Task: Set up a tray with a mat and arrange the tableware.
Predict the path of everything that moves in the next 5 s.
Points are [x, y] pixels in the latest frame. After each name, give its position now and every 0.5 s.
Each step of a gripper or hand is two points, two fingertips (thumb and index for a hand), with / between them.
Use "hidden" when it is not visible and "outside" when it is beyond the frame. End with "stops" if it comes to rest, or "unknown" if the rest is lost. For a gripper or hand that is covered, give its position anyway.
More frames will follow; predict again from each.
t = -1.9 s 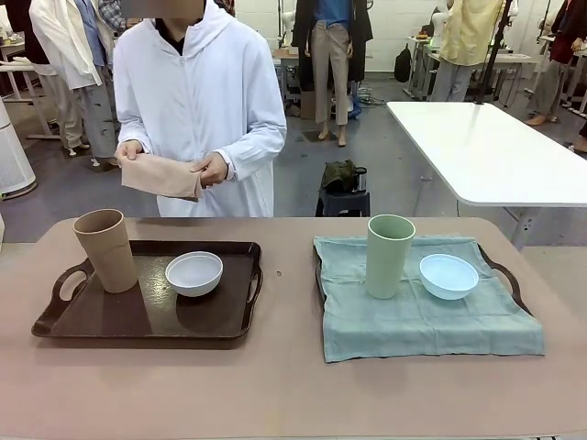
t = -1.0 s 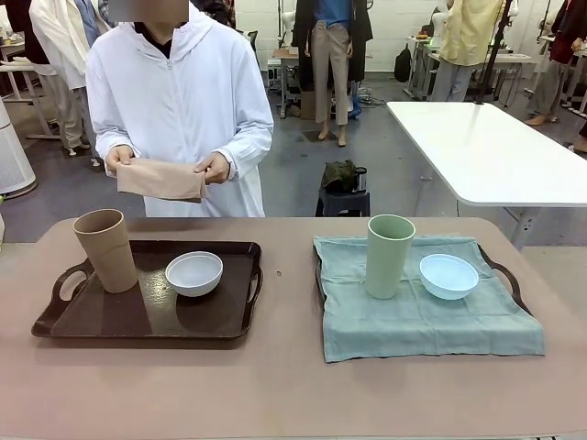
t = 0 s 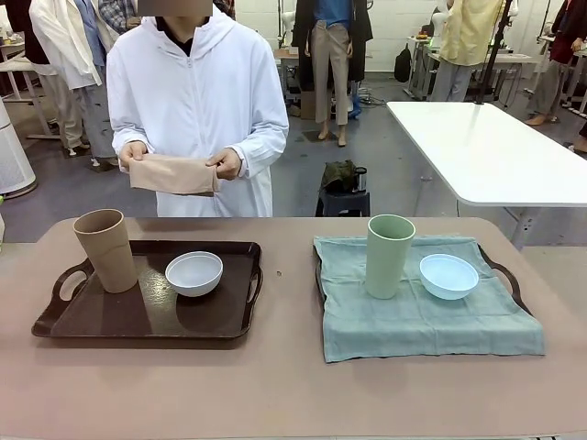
beige cloth mat: [172, 175] [183, 173] [194, 176] [194, 178] [195, 182] [197, 182] [200, 179] [196, 178] [192, 177] stops
hand on the left: [139, 159]/[131, 166] [153, 162]/[146, 169] [176, 177]/[174, 185] [178, 149]/[183, 161] [181, 144]/[187, 157] [182, 139]/[189, 152] [180, 132]/[186, 141] [176, 133]/[183, 142] [171, 135]/[176, 145] [157, 138]/[159, 148] [136, 137]/[137, 149]
hand on the right: [206, 164]/[215, 170] [206, 155]/[217, 167] [197, 141]/[207, 151] [190, 139]/[196, 147] [190, 140]/[197, 147] [191, 139]/[198, 146] [194, 132]/[198, 143] [196, 136]/[199, 146] [209, 145]/[212, 155] [236, 150]/[237, 159] [265, 144]/[262, 155]
robot's left gripper: outside outside [11, 184]/[12, 213] outside outside/[4, 178] outside/[12, 180] outside/[14, 179] [23, 194]/[45, 186] [34, 202]/[57, 185] [61, 190]/[68, 167] [61, 191]/[68, 168]
robot's right gripper: outside outside [580, 215]/[548, 177] [459, 180]/[411, 151] [348, 192]/[306, 176] [336, 190]/[298, 176] [334, 186]/[296, 172] [306, 179]/[267, 169] [273, 215]/[235, 211] [259, 224]/[221, 221] [259, 225]/[221, 223]

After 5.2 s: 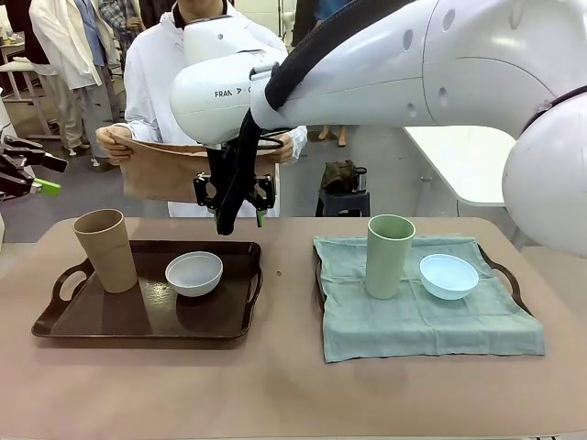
beige cloth mat: [196, 172] [183, 167] [170, 152] [182, 163] [185, 160] [191, 163] [198, 172] [199, 176] [198, 179] [204, 187] [207, 179]
hand on the left: [128, 136]/[131, 148] [121, 117]/[127, 132] [138, 80]/[145, 93] [172, 86]/[174, 97] [176, 95]/[179, 106] [179, 108]/[178, 118] [184, 115]/[186, 127] [178, 119]/[178, 130] [168, 123]/[163, 132] [139, 126]/[128, 134] [128, 112]/[127, 128]
hand on the right: [272, 140]/[267, 152] [267, 157]/[265, 168] [249, 181]/[243, 195] [211, 124]/[212, 135] [204, 117]/[207, 128] [201, 115]/[204, 126] [201, 121]/[205, 131] [201, 124]/[205, 134] [212, 125]/[216, 135] [256, 127]/[257, 138] [278, 118]/[275, 130]
robot's left gripper: [61, 191]/[68, 168] [52, 215]/[65, 190] [51, 242]/[70, 215] [64, 257]/[84, 229] [80, 262]/[101, 235] [94, 264]/[113, 238] [97, 259]/[115, 232] [98, 262]/[117, 235] [110, 269]/[128, 243] [127, 260]/[130, 254] [122, 262]/[130, 251]
robot's right gripper: [259, 225]/[221, 223] [255, 231]/[217, 229] [242, 248]/[205, 248] [242, 258]/[205, 259] [246, 261]/[210, 262] [246, 260]/[209, 260] [242, 265]/[206, 266] [235, 269]/[198, 270] [235, 269]/[199, 270] [220, 273]/[215, 273] [218, 272]/[215, 272]

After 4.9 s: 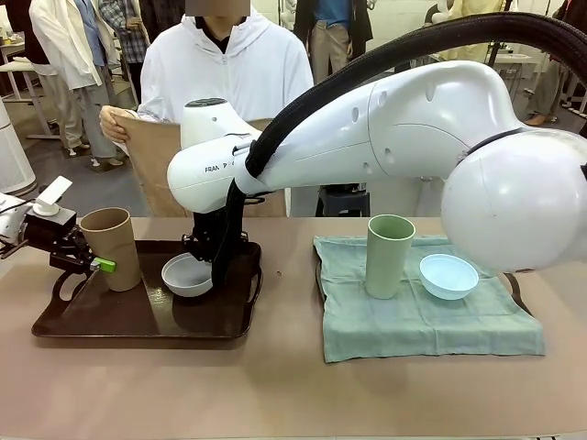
tall brown cup: [113, 248] [102, 239] [29, 160] [14, 138] [17, 145] [17, 144] [17, 144] [17, 144] [17, 144] [17, 144] [23, 153]
small white bowl: [190, 274] [190, 268] [182, 214] [165, 194] [168, 196] [168, 196] [168, 196] [168, 196] [168, 196] [168, 196] [170, 203]
beige cloth mat: [206, 180] [211, 174] [199, 157] [175, 166] [156, 218] [133, 247] [145, 286] [152, 304] stops
hand on the left: [129, 115]/[126, 130] [124, 103]/[130, 118] [103, 80]/[113, 96] [64, 97]/[73, 114] [49, 185]/[47, 194] [9, 253]/[15, 261] [8, 296]/[25, 300] [61, 258]/[43, 268] [99, 239]/[85, 243] [126, 211]/[121, 216] outside
hand on the right: [276, 120]/[273, 132] [287, 112]/[282, 124] [273, 93]/[275, 103] [256, 109]/[257, 118] [241, 198]/[251, 203] [245, 246]/[247, 254] [238, 288]/[237, 299] [253, 252]/[264, 265] [260, 237]/[266, 245] [262, 213]/[264, 218] [276, 215]/[279, 222]
robot's left gripper: [120, 264]/[131, 249] [106, 257]/[121, 235] [31, 181]/[51, 156] [15, 163]/[36, 137] [18, 167]/[39, 141] stops
robot's right gripper: [220, 273]/[214, 273] [218, 266]/[216, 266] [219, 209]/[217, 210] [208, 190]/[205, 191] stops

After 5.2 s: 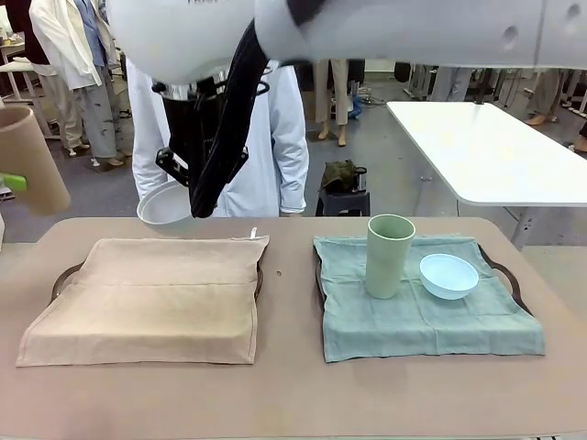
tall brown cup: [27, 159] [57, 190] [87, 220] [101, 234] [105, 237] [117, 250] [122, 254] [121, 254] stops
small white bowl: [172, 208] [178, 229] [184, 249] [187, 259] [188, 261] [189, 268] stops
robot's left gripper: [30, 186]/[51, 160] [75, 231]/[91, 206] [98, 244]/[110, 221] [110, 254]/[123, 233] [112, 257]/[125, 235] [122, 270]/[137, 245] [125, 274]/[141, 248] [116, 270]/[132, 245] [76, 274]/[91, 251] [54, 262]/[55, 236] [50, 251]/[37, 225]
robot's right gripper: [213, 206]/[210, 206] [216, 230]/[214, 230] [214, 248]/[212, 248] [217, 258]/[215, 258] [217, 260]/[215, 260] [217, 267]/[215, 267] [226, 269]/[204, 271] [230, 254]/[195, 257] [237, 241]/[196, 244] [258, 228]/[209, 231] [276, 219]/[223, 222]

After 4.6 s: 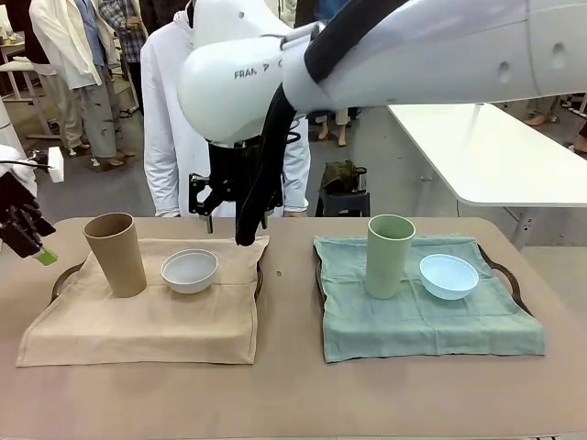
robot's left gripper: [51, 260]/[50, 234] [57, 243]/[41, 219] [97, 171]/[70, 160] [95, 185]/[69, 174] [95, 185]/[69, 174] [95, 185]/[69, 174] [97, 201]/[66, 197] [99, 180]/[82, 204] [66, 170]/[56, 204] [62, 171]/[52, 204] [6, 165]/[5, 209]
robot's right gripper: [263, 226]/[213, 229] [275, 213]/[221, 216] [277, 200]/[222, 200] [273, 199]/[217, 199] [273, 199]/[217, 199] [273, 199]/[217, 199] [284, 204]/[229, 197] [360, 216]/[316, 194] [461, 218]/[424, 188] [475, 216]/[437, 185] [530, 208]/[514, 157]

